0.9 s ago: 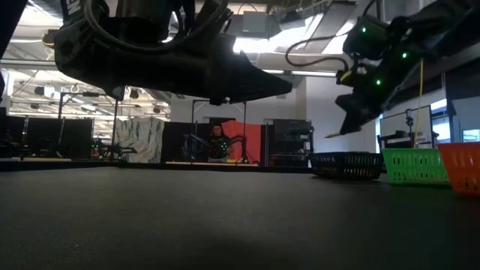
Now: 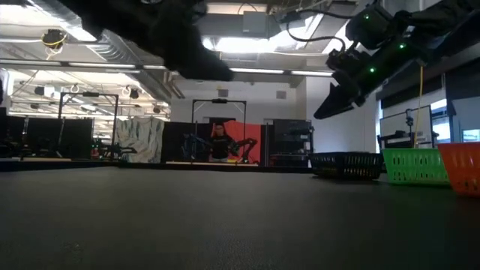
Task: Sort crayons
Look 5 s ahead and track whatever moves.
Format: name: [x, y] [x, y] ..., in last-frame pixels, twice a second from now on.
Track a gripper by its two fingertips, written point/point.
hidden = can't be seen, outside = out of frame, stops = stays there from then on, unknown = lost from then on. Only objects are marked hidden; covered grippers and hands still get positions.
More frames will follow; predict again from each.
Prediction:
left gripper: [233, 76]/[231, 77] [164, 91]/[163, 92] [148, 88]/[147, 91] [135, 84]/[135, 89] [125, 76]/[126, 82] [122, 66]/[125, 72] stops
right gripper: [314, 116]/[319, 119] [333, 99]/[334, 101] [345, 93]/[347, 95] [358, 88]/[359, 90] [366, 85]/[367, 87] stops

